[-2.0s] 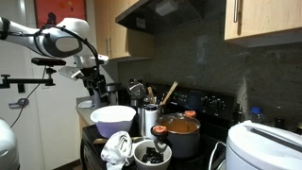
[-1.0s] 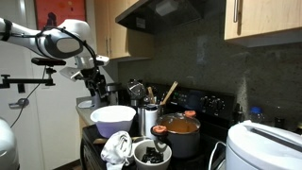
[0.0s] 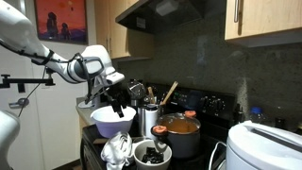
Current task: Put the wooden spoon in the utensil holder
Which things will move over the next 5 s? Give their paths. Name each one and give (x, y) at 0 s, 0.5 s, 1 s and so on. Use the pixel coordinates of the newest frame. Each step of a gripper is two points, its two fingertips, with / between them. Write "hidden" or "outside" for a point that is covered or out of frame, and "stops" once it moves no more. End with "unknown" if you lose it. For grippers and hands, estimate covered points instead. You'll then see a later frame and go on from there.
gripper: (123, 116)/(125, 108) (127, 126)/(132, 117) (131, 129)/(136, 120) (131, 136)/(138, 127) (130, 143)/(139, 134) (130, 144)/(139, 135) (129, 144)/(140, 135) (131, 144)/(140, 137) (135, 140)/(138, 138) (136, 140)/(137, 139) (132, 137)/(137, 130)

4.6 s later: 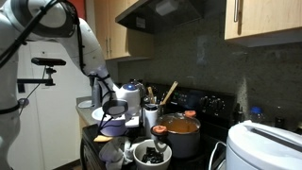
long wooden spoon: (118, 138) (118, 138) (118, 138) (118, 138) (118, 138) (118, 137) (116, 136) (115, 133) (116, 128) (117, 119) (120, 100)
gripper: (135, 139)/(137, 137) (132, 138)/(138, 130) (132, 142)/(139, 131) (131, 144)/(137, 133) (131, 144)/(135, 137) (132, 143)/(134, 139) (132, 141)/(133, 137) (126, 133)/(128, 129) (127, 129)/(129, 126) (127, 115)/(129, 112) (127, 91)/(128, 90)

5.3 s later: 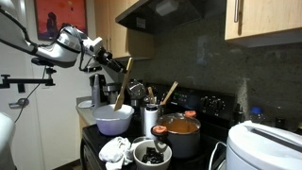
long wooden spoon: (123, 87) (128, 80) (133, 76) (144, 77) (153, 82) (157, 85) (159, 87) (160, 88) (159, 90) (160, 94) (166, 100)
gripper: (129, 73)/(130, 73) (132, 66)/(134, 65) (135, 64)/(136, 63) (147, 62)/(147, 61) (154, 68)/(153, 67) (159, 72)/(158, 71) (160, 73)/(159, 72) (163, 74)/(162, 74) (163, 77)/(162, 76) (162, 81)/(161, 80) (163, 82)/(162, 81)

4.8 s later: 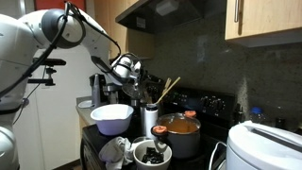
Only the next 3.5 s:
long wooden spoon: (162, 97) (168, 101) (170, 102) stops
gripper: (163, 82)/(162, 81) (163, 81)/(161, 79) (163, 78)/(161, 76) (162, 67)/(160, 65) (156, 62)/(154, 60) (152, 53)/(148, 53) (145, 52)/(142, 52) (135, 62)/(132, 62)

